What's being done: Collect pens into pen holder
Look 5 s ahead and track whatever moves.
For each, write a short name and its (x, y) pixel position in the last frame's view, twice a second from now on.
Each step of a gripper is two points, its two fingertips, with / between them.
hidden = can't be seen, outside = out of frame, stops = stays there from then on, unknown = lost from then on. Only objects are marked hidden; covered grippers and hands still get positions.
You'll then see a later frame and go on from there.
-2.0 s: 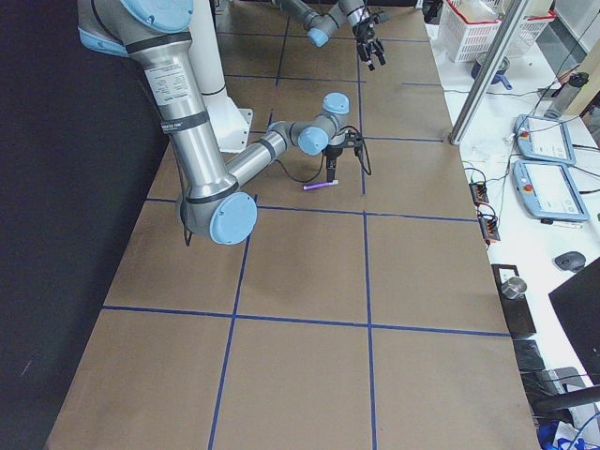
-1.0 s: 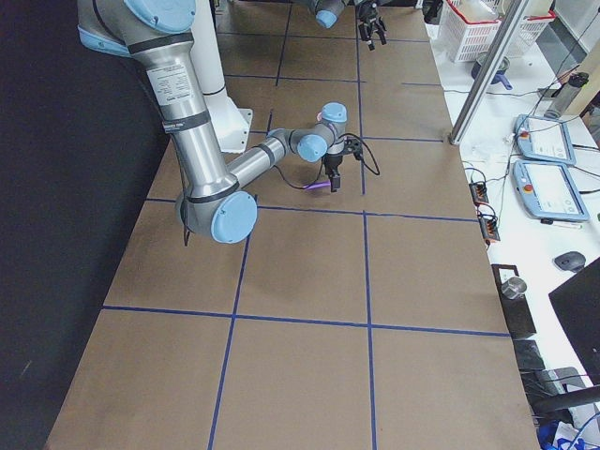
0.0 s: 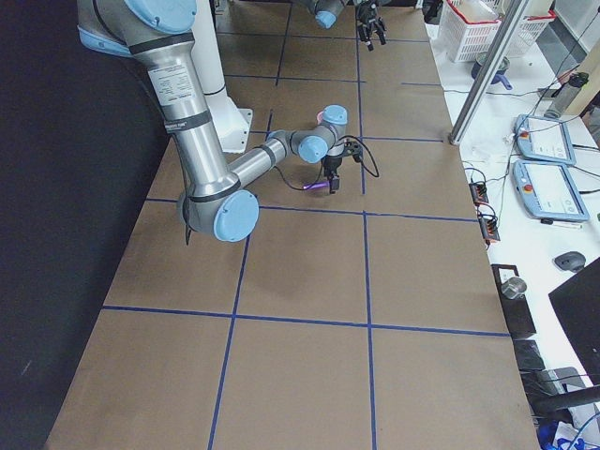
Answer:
purple pen: (321, 185) (321, 185) (322, 183) (328, 169) (333, 137) (336, 107) (336, 105) (335, 109) (332, 116) (329, 122) (328, 124)
robot's right gripper: (327, 177)/(332, 193) (327, 177)/(331, 191) (328, 183)/(329, 186) (336, 168)/(337, 172) (348, 132)/(349, 135) (347, 96)/(348, 100) (342, 94)/(343, 97) (340, 102)/(342, 105) (338, 108)/(339, 110) (333, 106)/(337, 114) (330, 91)/(338, 107)

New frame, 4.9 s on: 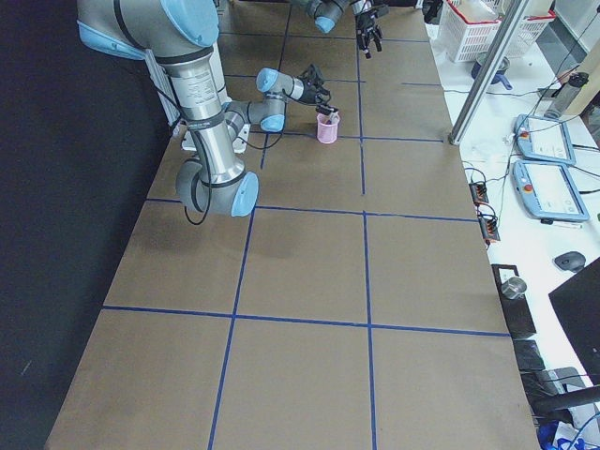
robot's left gripper: (378, 54)/(368, 61) (380, 48)/(370, 54) (384, 32)/(376, 39) (384, 6)/(379, 13) outside outside outside outside outside stops
robot's right gripper: (330, 93)/(337, 109) (336, 89)/(345, 106) (351, 109)/(358, 126) (362, 145)/(367, 166) (354, 197)/(362, 222) (328, 258)/(338, 286) (313, 278)/(322, 309) (314, 284)/(319, 316) (316, 285)/(318, 318) stops

